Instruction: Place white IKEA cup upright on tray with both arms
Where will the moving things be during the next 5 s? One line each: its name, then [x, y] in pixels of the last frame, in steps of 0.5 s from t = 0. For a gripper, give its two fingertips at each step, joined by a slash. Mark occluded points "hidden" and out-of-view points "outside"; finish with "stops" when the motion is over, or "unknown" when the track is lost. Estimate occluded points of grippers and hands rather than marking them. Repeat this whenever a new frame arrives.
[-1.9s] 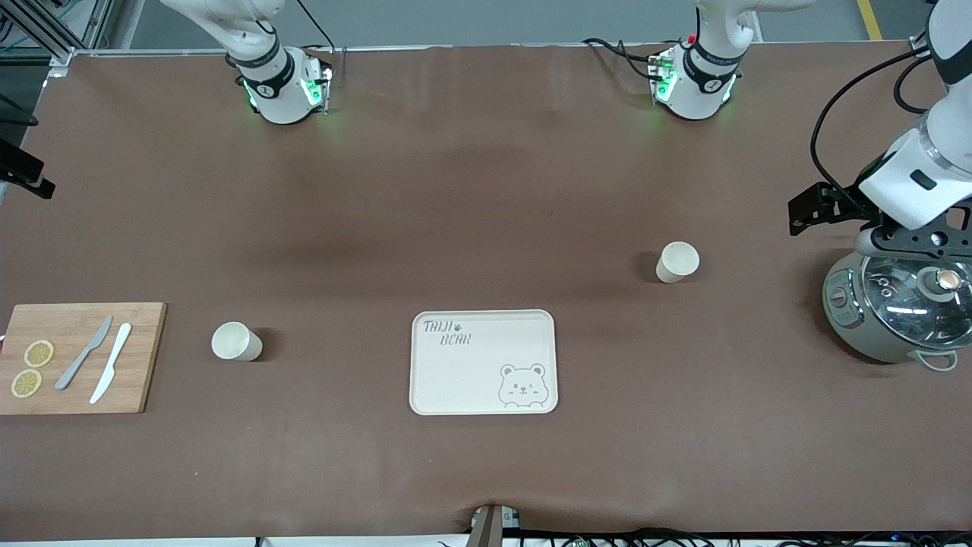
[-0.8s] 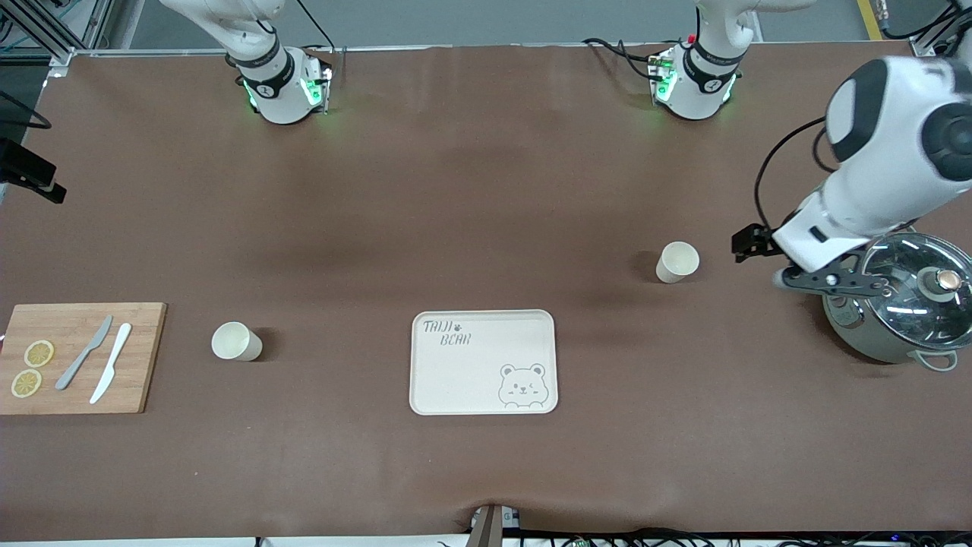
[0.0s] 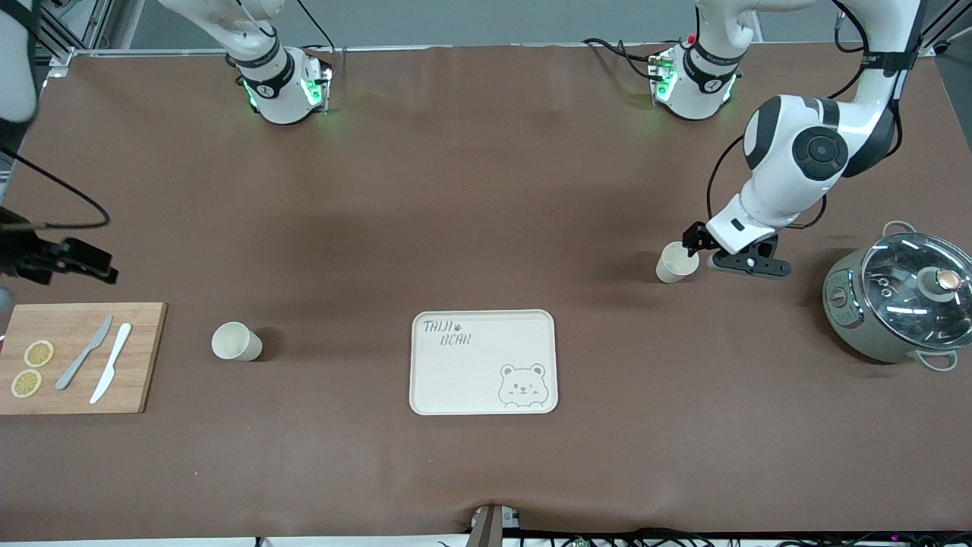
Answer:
white cup: [677, 261] [677, 261] [677, 261] [677, 261] [677, 262] [677, 264] [680, 268] [641, 287] [579, 304] [525, 320] [511, 330]
robot's left gripper: [690, 254]/[734, 261] [683, 254]/[725, 260] [679, 258]/[720, 265] [672, 264]/[712, 271] [668, 265]/[708, 272] [685, 272]/[705, 276] [692, 276]/[694, 276] [657, 293]/[659, 293] [582, 304]/[584, 303] [533, 317]/[535, 316] [519, 333]/[521, 332]
robot's right gripper: [54, 280]/[115, 279] [111, 329]/[163, 327] [129, 355]/[176, 349] [145, 362]/[190, 355] [163, 355]/[206, 348] [173, 349]/[214, 342] [180, 345]/[221, 339] [187, 347]/[227, 341] [191, 351]/[231, 345] [195, 351]/[232, 345] [209, 351]/[229, 347]

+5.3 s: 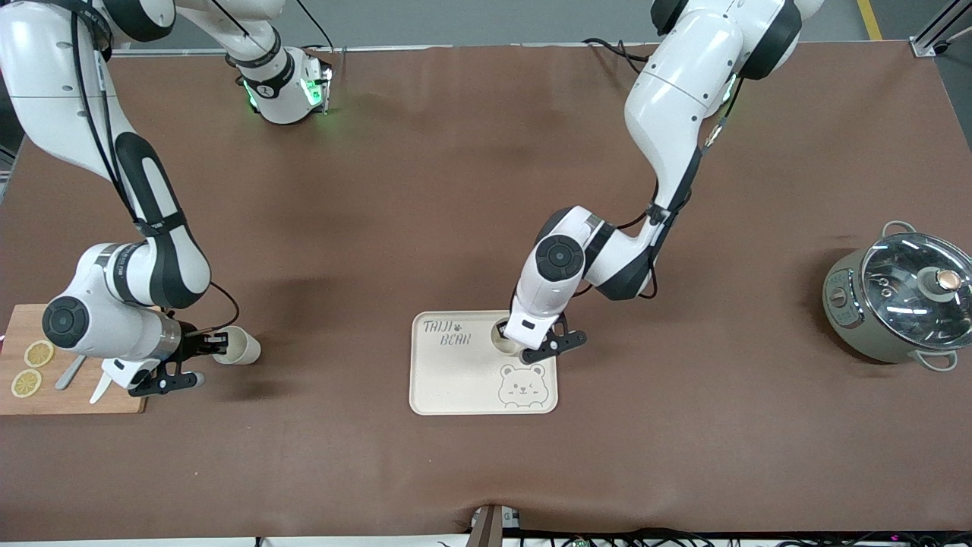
white cup: [235, 345] [238, 345] [273, 345] [358, 335] [410, 338] [428, 343] [435, 347] stops
robot's left gripper: [519, 336]/[522, 335] [507, 342]/[536, 331] [519, 331]/[560, 316] [624, 341]/[674, 337] [716, 346]/[769, 348] [781, 286]/[840, 289] [788, 225]/[850, 233] [777, 215]/[838, 224] [792, 214]/[855, 223] [793, 219]/[854, 228] [803, 220]/[868, 228]
robot's right gripper: [221, 350]/[223, 349] [223, 350]/[224, 349] [255, 345]/[256, 345] [347, 328]/[348, 329] [401, 334]/[402, 335] [418, 340]/[419, 341] [424, 341]/[425, 342] [426, 342]/[427, 343] [424, 343]/[425, 344] [406, 342]/[430, 349] [349, 269]/[398, 283]

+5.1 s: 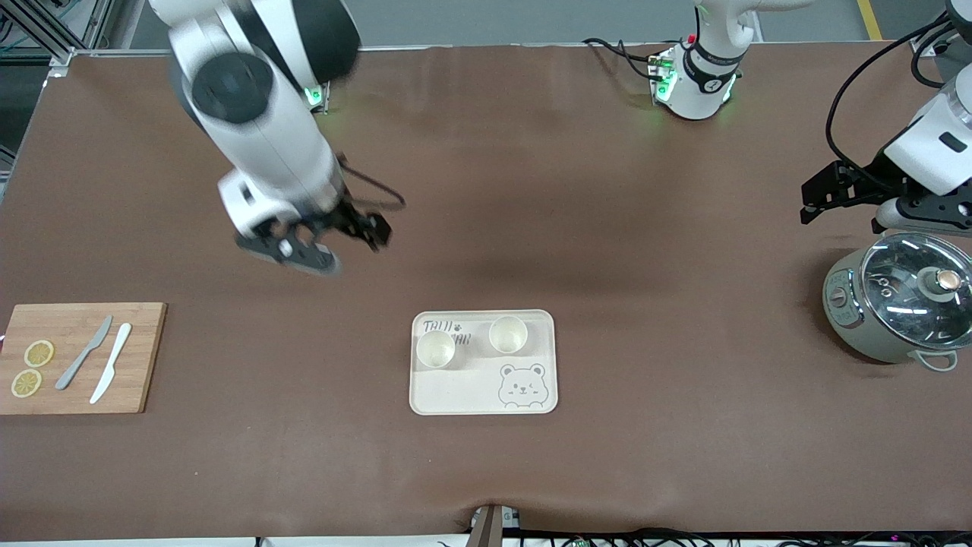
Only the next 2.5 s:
robot's right gripper: [320, 226]/[374, 240] [126, 141]/[191, 147] [31, 172]/[96, 176] [34, 175]/[98, 179] [14, 178]/[81, 180] [4, 176]/[72, 178]

